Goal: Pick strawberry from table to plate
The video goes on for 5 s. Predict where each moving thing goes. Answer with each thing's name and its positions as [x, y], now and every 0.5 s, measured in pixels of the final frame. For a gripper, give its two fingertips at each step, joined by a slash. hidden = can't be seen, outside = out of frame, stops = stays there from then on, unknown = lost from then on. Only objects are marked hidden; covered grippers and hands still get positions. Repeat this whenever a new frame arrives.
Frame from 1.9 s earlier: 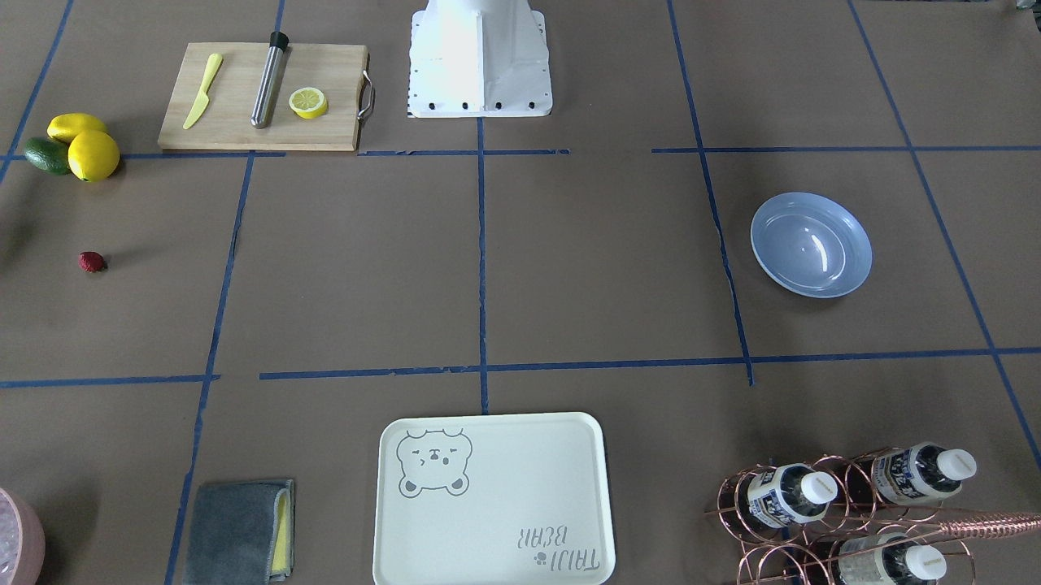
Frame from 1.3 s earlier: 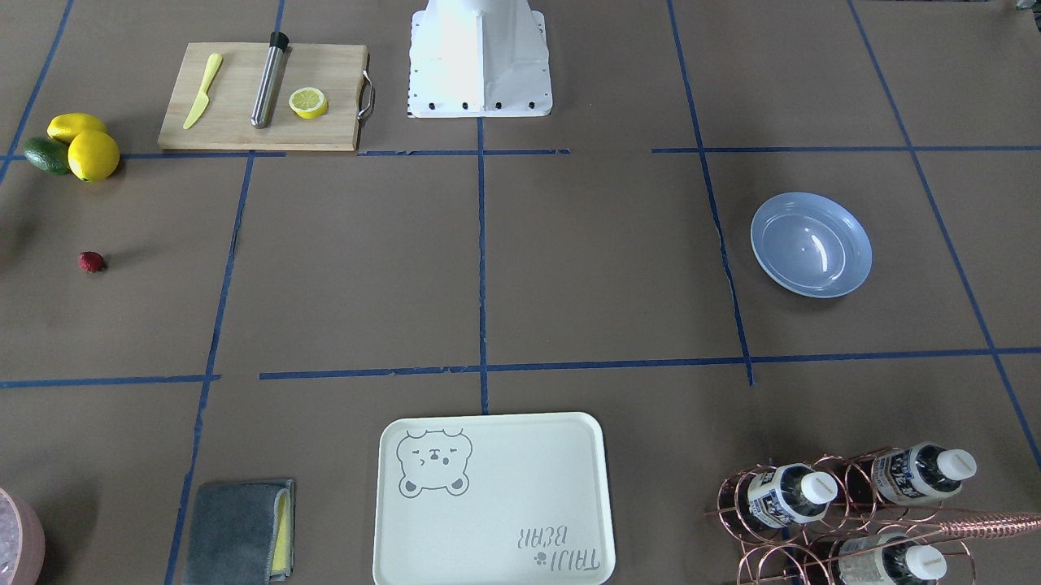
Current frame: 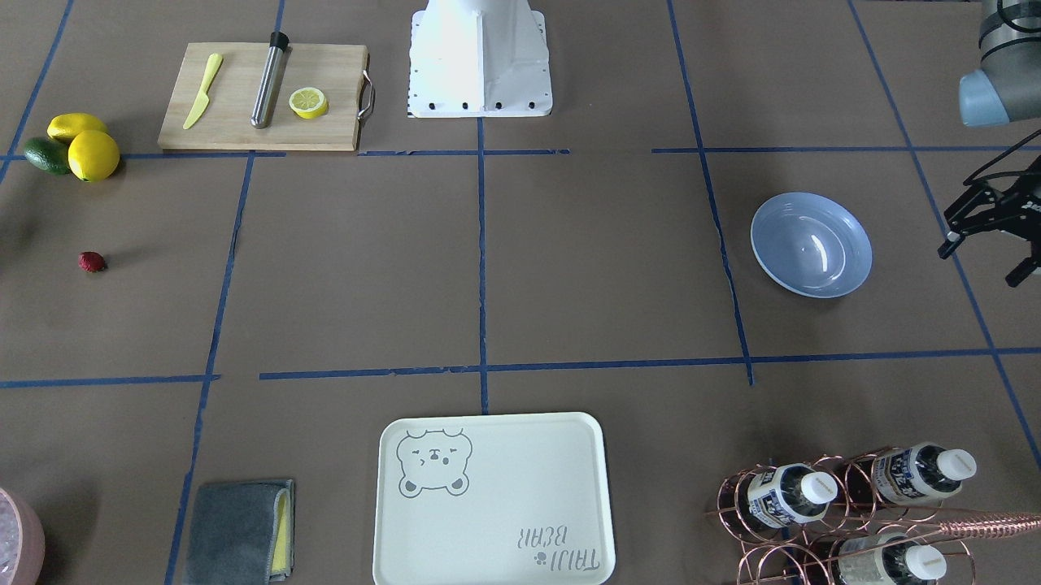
light blue plate: [810, 244] [810, 244] [805, 241] [786, 232] [767, 223] [637, 248] [536, 255] [480, 242] stops
robot's left gripper: [1006, 284]/[942, 258] [939, 264]/[887, 247] [892, 260]/[862, 251] [864, 254]/[848, 250] [826, 240]/[824, 239] [733, 263]/[731, 262] [567, 263]/[564, 262] [539, 258]/[536, 257] [550, 265]/[529, 258] [677, 283]/[619, 260] [1036, 317]/[957, 289]

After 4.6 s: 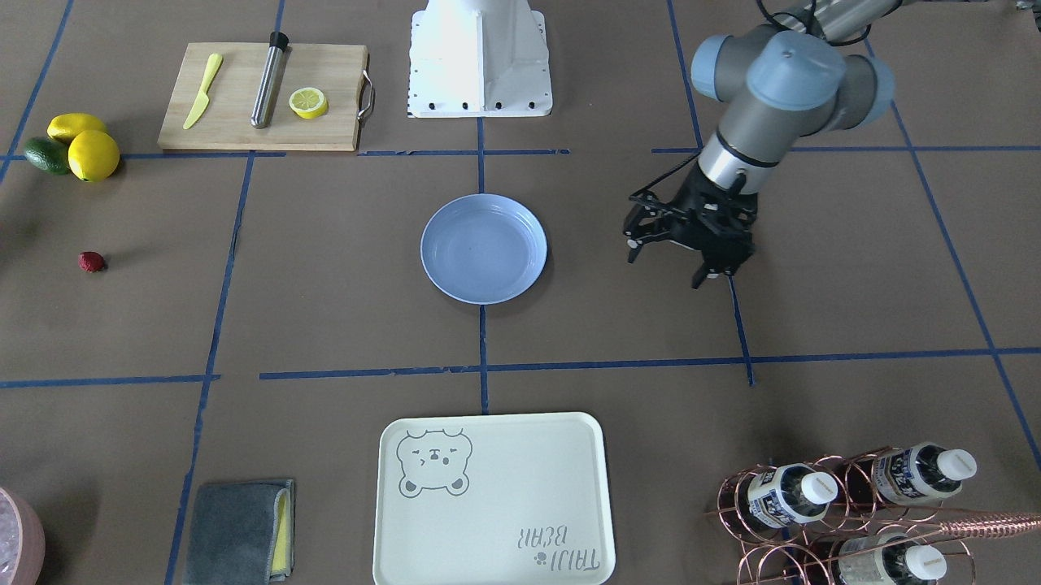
red strawberry: [93, 262] [93, 262] [93, 262] [93, 262] [93, 262] [94, 262] [95, 262] [169, 257] [291, 250] [412, 242] [453, 247]
robot's left gripper: [765, 300]/[702, 273] outside/[1035, 281] outside outside outside outside outside stops
robot's right gripper: outside outside outside [63, 251]/outside [97, 252]/[38, 267] [111, 254]/[59, 269] [112, 261]/[78, 271] [127, 260]/[108, 267] [262, 255]/[241, 262] [428, 248]/[408, 252] [493, 256]/[475, 258]

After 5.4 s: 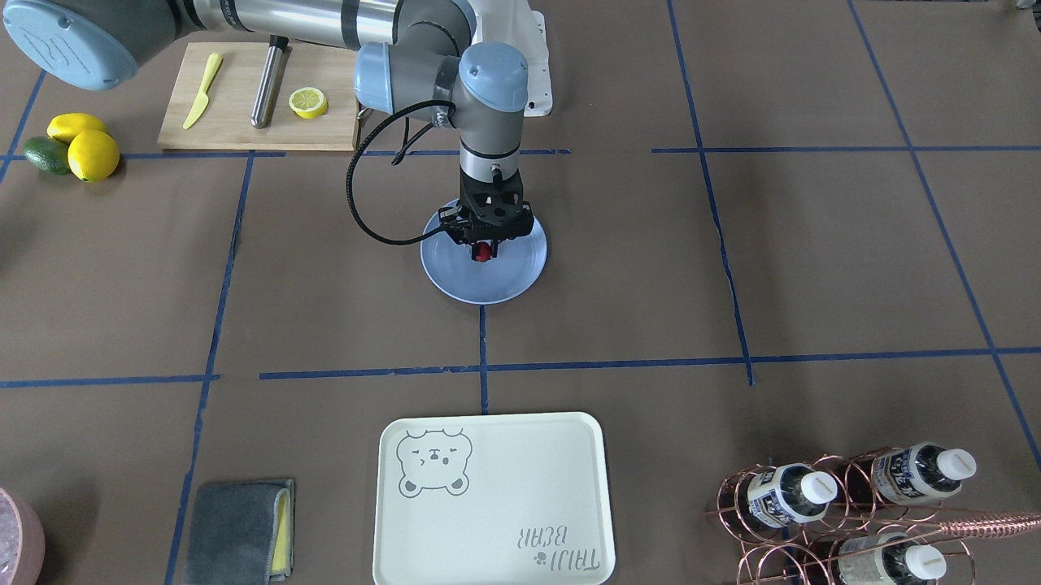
robot's right gripper: [494, 257]/[477, 259] [500, 256]/[471, 259] [486, 274]/[423, 284] [244, 354]/[164, 382] outside outside outside stops

